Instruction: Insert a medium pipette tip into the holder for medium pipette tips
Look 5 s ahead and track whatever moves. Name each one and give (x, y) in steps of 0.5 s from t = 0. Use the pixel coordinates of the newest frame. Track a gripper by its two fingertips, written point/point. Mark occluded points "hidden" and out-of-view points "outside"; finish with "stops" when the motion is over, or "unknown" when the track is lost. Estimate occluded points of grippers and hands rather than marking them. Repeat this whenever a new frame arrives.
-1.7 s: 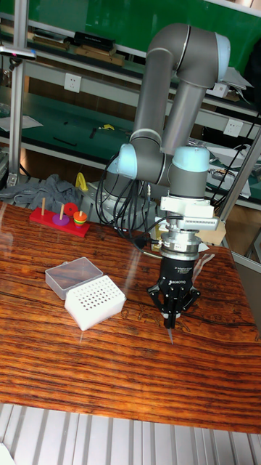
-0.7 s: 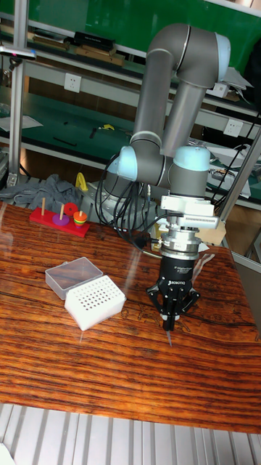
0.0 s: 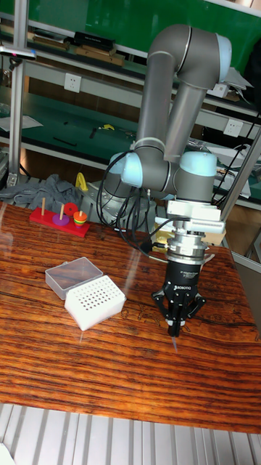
translucent pipette tip: (175, 342) (174, 342) (174, 342) (172, 343) (168, 344) (166, 343) (164, 343) (163, 343) (163, 344) (162, 344) (162, 330)
black two-finger gripper: (172, 335)/(176, 336) (172, 335)/(176, 336) (172, 335)/(176, 336) (170, 336)/(174, 336) (165, 336)/(169, 337) (163, 336)/(168, 337) (162, 336)/(166, 336) (161, 336)/(165, 336) (160, 336)/(164, 337) (159, 337)/(163, 337) (160, 323)/(164, 324)

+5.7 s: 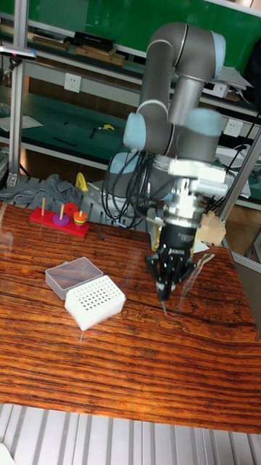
translucent pipette tip: (164, 306) (159, 289) (158, 280) (159, 276) (159, 272) (161, 272) (165, 273) (166, 275) (166, 274) (162, 272) (159, 269)
black two-finger gripper: (161, 299)/(165, 300) (157, 283)/(161, 283) (156, 274)/(160, 275) (157, 270)/(161, 271) (157, 266)/(161, 267) (159, 265)/(163, 266) (162, 267)/(167, 268) (164, 268)/(168, 269) (164, 268)/(168, 269) (161, 265)/(165, 266) (158, 263)/(162, 263)

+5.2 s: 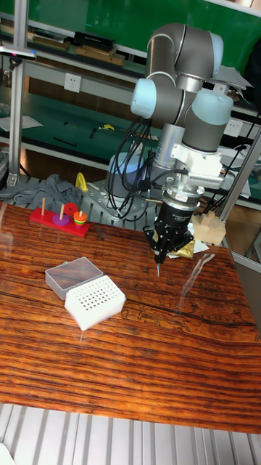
translucent pipette tip: (158, 268) (164, 262) (170, 257) (174, 252) (174, 252) (170, 254) (167, 256) (165, 257) (163, 256) (162, 255) (160, 253)
black two-finger gripper: (157, 262)/(161, 262) (163, 257)/(167, 257) (168, 252)/(172, 252) (173, 247)/(177, 247) (172, 247)/(176, 248) (169, 250)/(173, 250) (166, 251)/(170, 252) (164, 252)/(167, 253) (162, 252)/(166, 252) (161, 250)/(165, 251) (159, 249)/(163, 250)

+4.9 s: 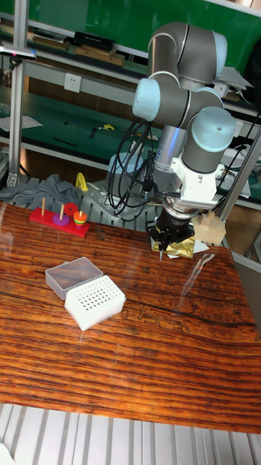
translucent pipette tip: (161, 253) (156, 251) (151, 249) (150, 250) (151, 253) (152, 256) (154, 261) (156, 267) (157, 272) (156, 271) (154, 271)
black two-finger gripper: (160, 249)/(164, 250) (156, 247)/(159, 248) (151, 245)/(154, 246) (150, 245)/(153, 247) (151, 248)/(154, 249) (152, 251)/(156, 252) (154, 256)/(157, 257) (155, 262)/(159, 263) (156, 266)/(160, 267) (155, 266)/(158, 267) (153, 266)/(157, 267)

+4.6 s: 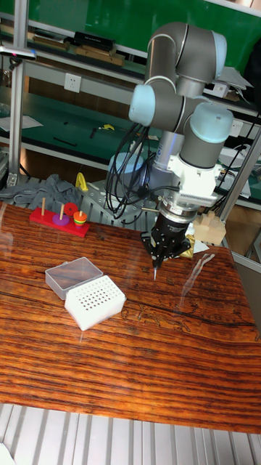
translucent pipette tip: (155, 271) (153, 271) (151, 271) (149, 272) (149, 274) (150, 276) (152, 281) (153, 286) (151, 287) (145, 286) (141, 286)
black two-finger gripper: (155, 266)/(158, 266) (153, 266)/(156, 267) (150, 266)/(154, 267) (148, 267)/(152, 268) (148, 269)/(152, 269) (149, 271)/(153, 271) (151, 276)/(155, 276) (153, 281)/(157, 281) (150, 281)/(154, 282) (144, 280)/(149, 281) (140, 280)/(144, 280)

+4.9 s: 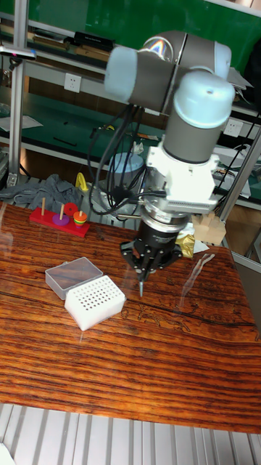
translucent pipette tip: (141, 286) (131, 282) (117, 273) (110, 268) (107, 266) (104, 265) (98, 269) (93, 272) (93, 275) (93, 279) (94, 281)
black two-finger gripper: (140, 280)/(144, 280) (129, 276)/(134, 276) (116, 267)/(121, 268) (109, 262)/(113, 263) (106, 261)/(110, 262) (104, 261)/(108, 262) (97, 264)/(102, 266) (93, 267)/(97, 269) (92, 271)/(96, 272) (93, 274)/(97, 276) (93, 277)/(97, 278)

